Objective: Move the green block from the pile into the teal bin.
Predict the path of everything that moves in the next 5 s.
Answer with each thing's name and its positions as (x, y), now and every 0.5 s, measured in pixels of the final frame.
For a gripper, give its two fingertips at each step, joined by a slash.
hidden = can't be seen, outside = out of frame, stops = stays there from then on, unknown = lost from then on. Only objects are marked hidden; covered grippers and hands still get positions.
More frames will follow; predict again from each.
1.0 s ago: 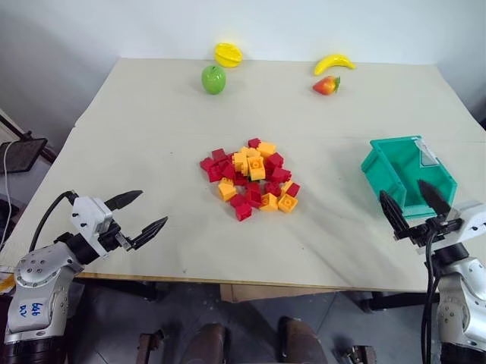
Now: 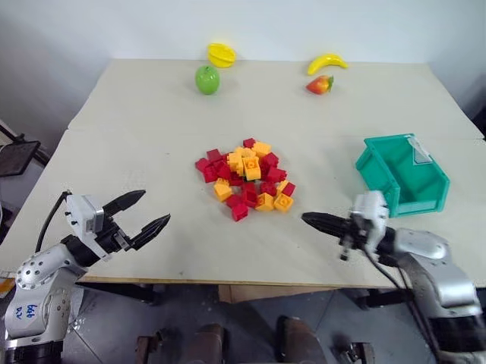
green block: (248, 174) (247, 168) (251, 160) (258, 158) (257, 158) (257, 158) (256, 157) (254, 157) (255, 153) (258, 144) (279, 127)
left gripper: (146, 190)/(171, 215) (153, 188)/(176, 213) (155, 186)/(177, 214) (163, 185)/(183, 214) (160, 181)/(182, 208) (160, 178)/(182, 204) (161, 178)/(183, 204) (162, 178)/(184, 204) (165, 177)/(187, 203) (171, 174)/(192, 201) (182, 171)/(203, 199)
right gripper: (301, 217)/(303, 215) (262, 194)/(264, 192) (249, 173)/(252, 171) (253, 179)/(258, 173) (258, 178)/(271, 162) (252, 174)/(270, 153) (248, 170)/(263, 151) (243, 166)/(256, 149) (245, 160)/(256, 146) (251, 152)/(261, 139) (273, 137)/(285, 126)

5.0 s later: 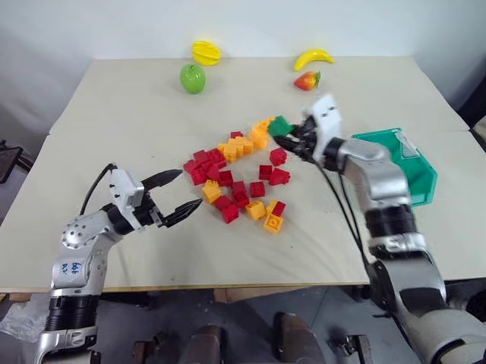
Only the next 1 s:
green block: (279, 127) (417, 149) (387, 168)
left gripper: (182, 171)/(203, 199) (220, 160)/(235, 193) (185, 174)/(202, 202)
right gripper: (273, 137)/(285, 126) (404, 158)/(422, 149) (387, 180)/(414, 152)

